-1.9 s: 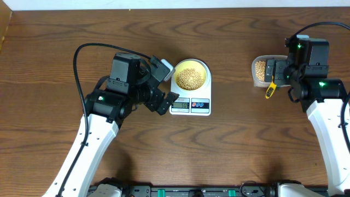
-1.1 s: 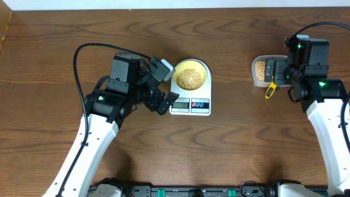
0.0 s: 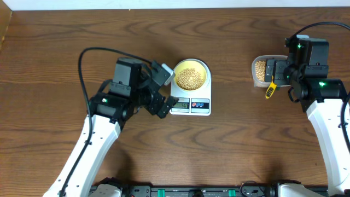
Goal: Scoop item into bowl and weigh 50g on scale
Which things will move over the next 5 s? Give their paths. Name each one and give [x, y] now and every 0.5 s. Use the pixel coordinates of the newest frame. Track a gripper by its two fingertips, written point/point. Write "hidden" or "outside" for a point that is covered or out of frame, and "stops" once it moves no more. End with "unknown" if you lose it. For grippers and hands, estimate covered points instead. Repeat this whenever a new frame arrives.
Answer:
robot's left gripper: [158, 81]/[177, 100] [158, 87]/[178, 103] [158, 90]/[178, 105] [158, 89]/[178, 104] [154, 97]/[175, 112] [148, 108]/[170, 122] [144, 116]/[167, 128] [141, 119]/[164, 129] [130, 115]/[156, 123] [127, 111]/[153, 118] [114, 110]/[141, 112]

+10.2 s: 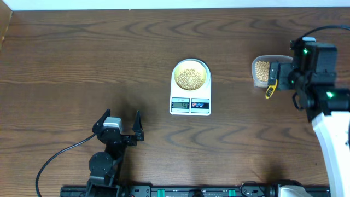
robot's right gripper: [272, 68]/[306, 68] [281, 79]/[319, 78] [280, 102]/[320, 100] [277, 110]/[317, 107] [276, 114]/[315, 110] [272, 106]/[310, 102] [263, 106]/[298, 100] [254, 108]/[286, 103] [248, 114]/[278, 108] [258, 111]/[289, 108] [261, 111]/[293, 108]

